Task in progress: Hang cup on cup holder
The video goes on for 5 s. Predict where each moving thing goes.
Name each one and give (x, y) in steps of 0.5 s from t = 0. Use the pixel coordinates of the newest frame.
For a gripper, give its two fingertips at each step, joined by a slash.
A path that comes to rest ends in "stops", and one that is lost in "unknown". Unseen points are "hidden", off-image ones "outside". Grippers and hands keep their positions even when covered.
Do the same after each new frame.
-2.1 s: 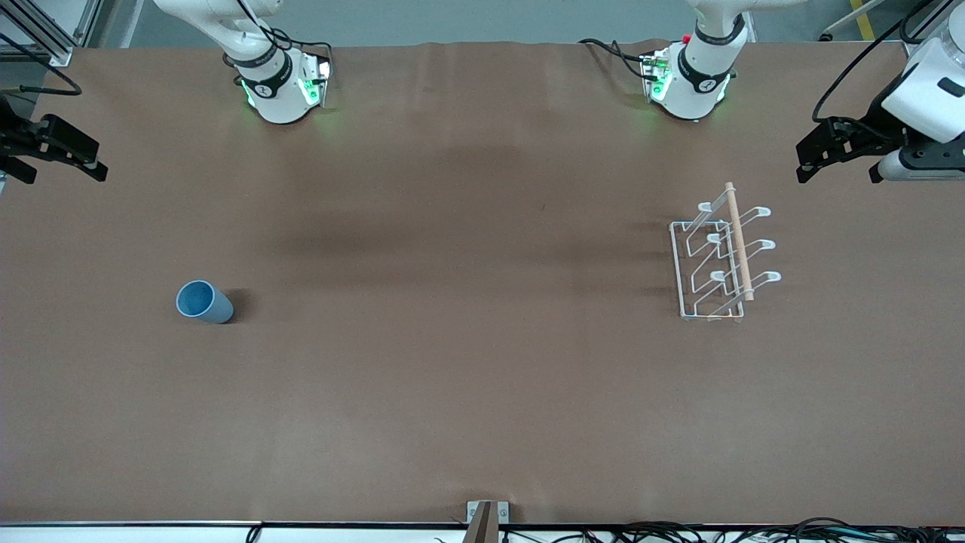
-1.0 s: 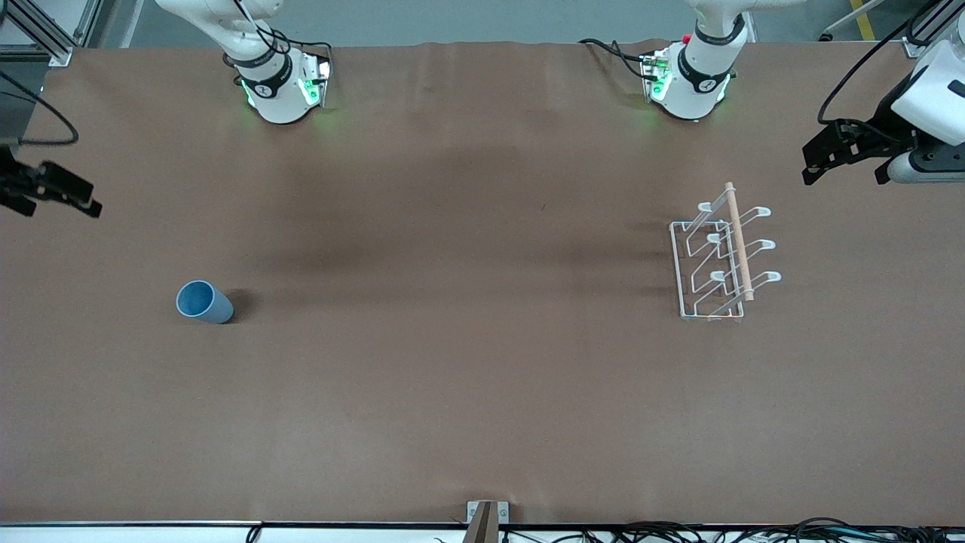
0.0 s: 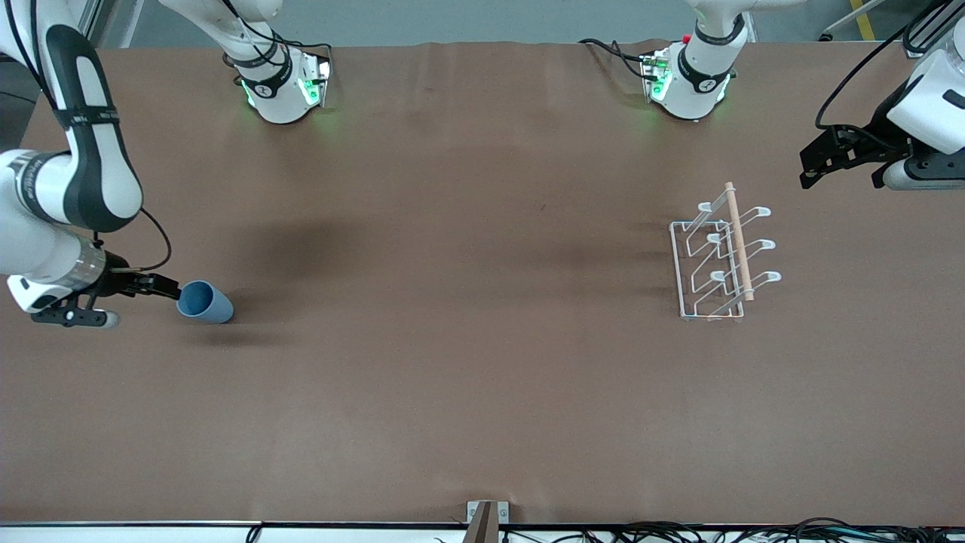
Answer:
blue cup: (205, 302) (205, 302) (205, 302) (204, 298) (215, 288) (283, 244) (345, 201) (366, 167) (403, 148) (406, 150) (412, 151)
robot's left gripper: (806, 184)/(872, 183) (804, 186)/(870, 185) (804, 186)/(870, 185) (804, 187)/(869, 186) (803, 188)/(869, 187) (771, 178)/(836, 182) (636, 149)/(697, 172) (520, 111)/(571, 147) (457, 96)/(501, 142) (422, 93)/(459, 141) (410, 106)/(443, 153)
robot's right gripper: (134, 291)/(175, 294) (156, 295)/(189, 298) (170, 296)/(194, 298) (185, 296)/(189, 296) (187, 289)/(189, 289) (251, 249)/(253, 248) (325, 203)/(327, 202) (348, 177)/(349, 175) (385, 159)/(386, 157) (389, 160)/(389, 158) (393, 162)/(393, 161)

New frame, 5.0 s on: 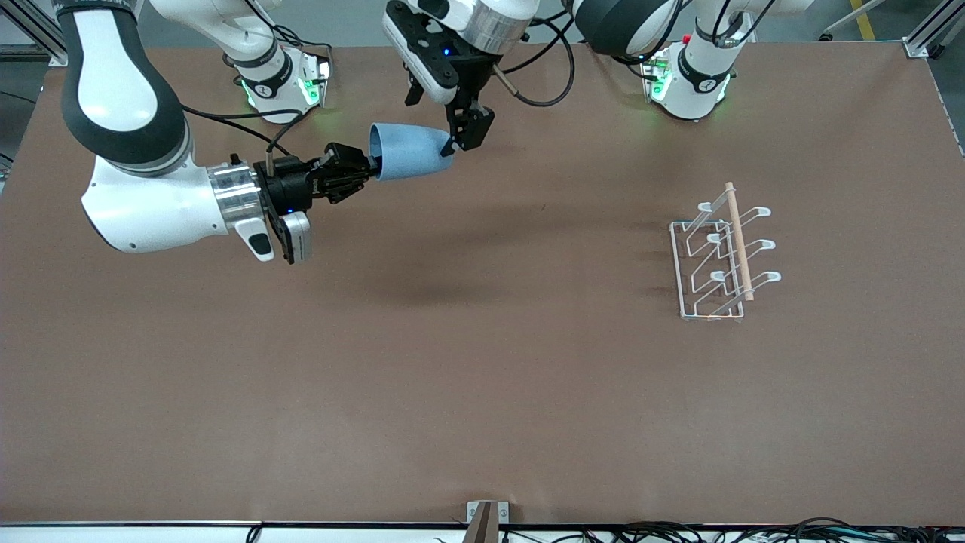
blue cup: (412, 151) (412, 152) (412, 153) (413, 155) (470, 186) (578, 210) (686, 233) (733, 237) (734, 252) (732, 259) (730, 266)
robot's left gripper: (410, 106)/(443, 152) (405, 128)/(434, 173) (404, 143)/(424, 184) (409, 152)/(425, 188) (476, 176)/(494, 211) (584, 208)/(601, 241) (694, 217)/(713, 252) (741, 219)/(756, 253) (749, 237)/(760, 271) (746, 243)/(755, 277) (745, 252)/(754, 285)
robot's right gripper: (392, 162)/(393, 161) (395, 163)/(396, 161) (395, 164)/(395, 162) (391, 170)/(395, 158) (362, 195)/(370, 167) (250, 235)/(273, 216) (145, 223)/(190, 213) (133, 200)/(190, 199) (96, 177)/(156, 176) (85, 178)/(148, 180) (87, 178)/(150, 178)

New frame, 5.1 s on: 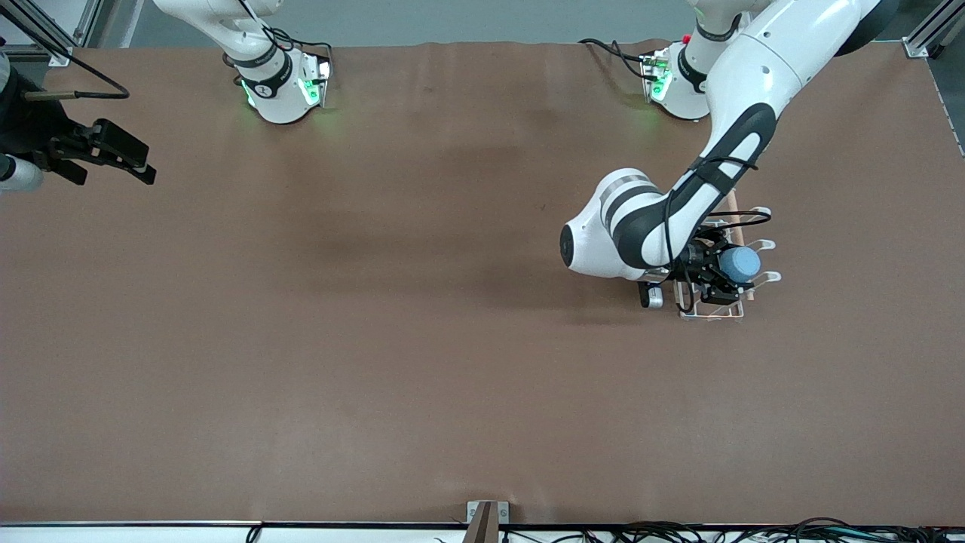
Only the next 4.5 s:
blue cup: (730, 267) (728, 273) (721, 276) (713, 279) (705, 282) stops
robot's left gripper: (745, 252)/(754, 285) (746, 257)/(754, 291) (742, 260)/(758, 300) (740, 271)/(771, 308) (698, 265)/(743, 291) (720, 266)/(780, 287) (774, 244)/(851, 260) (806, 206)/(885, 215) (801, 168)/(872, 171) (810, 162)/(878, 160)

